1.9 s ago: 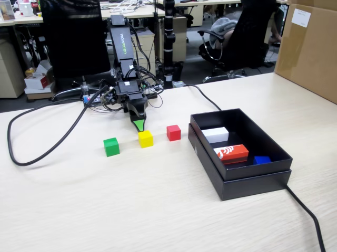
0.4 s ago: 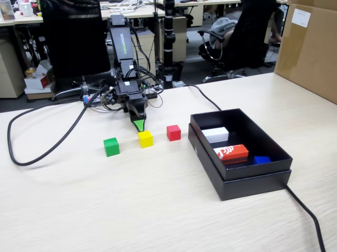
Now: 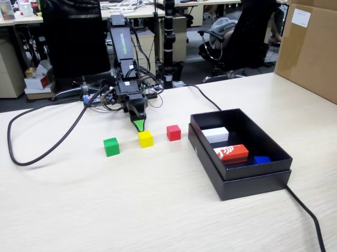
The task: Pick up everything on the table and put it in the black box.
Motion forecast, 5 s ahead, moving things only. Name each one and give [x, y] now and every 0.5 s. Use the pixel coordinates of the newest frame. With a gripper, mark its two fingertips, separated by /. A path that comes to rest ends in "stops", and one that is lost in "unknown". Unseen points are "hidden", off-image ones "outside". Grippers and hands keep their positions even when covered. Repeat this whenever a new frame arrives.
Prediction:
green cube: [112, 147] [112, 147] [112, 147] [112, 147] [112, 147] [112, 147] [112, 147] [112, 147] [112, 147] [111, 147] [118, 128]
black robot gripper: [142, 132]/[143, 119] [142, 132]/[143, 119] [144, 131]/[145, 118] [142, 131]/[144, 120] [137, 113]/[138, 108] [128, 113]/[125, 114] [117, 125]/[111, 134] [111, 137]/[104, 150] [112, 144]/[110, 158] [111, 145]/[111, 158] [119, 126]/[118, 136]

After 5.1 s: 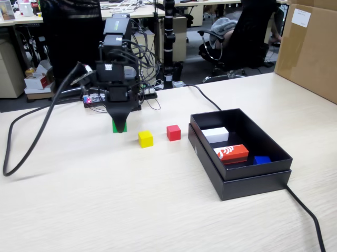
green cube: [120, 124] [185, 93] [216, 125] [218, 135] [220, 144] stops
yellow cube: [145, 139] [145, 139] [145, 139] [145, 139] [145, 139] [145, 139] [145, 139] [145, 139] [146, 136] [157, 120] [205, 109]
black robot gripper: [120, 122]/[120, 132] [181, 95]/[193, 98] [212, 125]/[224, 131] [193, 117]/[205, 119] [174, 109]/[186, 107] [149, 116]/[158, 119] [143, 127]/[151, 133] [142, 136]/[148, 143] [144, 134]/[147, 144] [155, 119]/[159, 128] [200, 110]/[211, 115]

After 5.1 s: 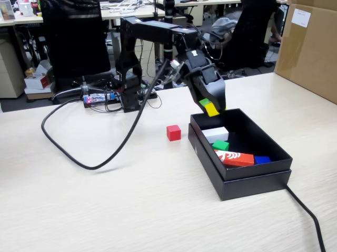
yellow cube: [214, 107] [220, 126] [226, 133] [230, 139] stops
red cube: [174, 133] [174, 133] [174, 133] [174, 133] [174, 133] [174, 133] [174, 133] [173, 133] [178, 113] [195, 109] [220, 124]
black robot gripper: [210, 108]/[222, 113] [209, 120]/[221, 123] [201, 110]/[214, 106] [189, 103]/[203, 95] [165, 111]/[174, 110] [165, 119]/[173, 122] [170, 127]/[180, 134] [170, 129]/[178, 137] [173, 110]/[181, 117] [190, 107]/[200, 112] [214, 121]/[227, 126]

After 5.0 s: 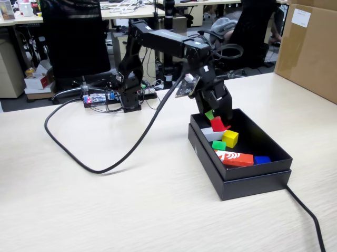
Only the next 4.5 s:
red cube: [220, 124] [223, 138] [223, 141] stops
black robot gripper: [214, 121]/[227, 126] [212, 130]/[230, 130] [203, 116]/[223, 109] [166, 122]/[178, 112] [150, 129]/[155, 116] [141, 134]/[141, 118] [142, 133]/[143, 117] stops

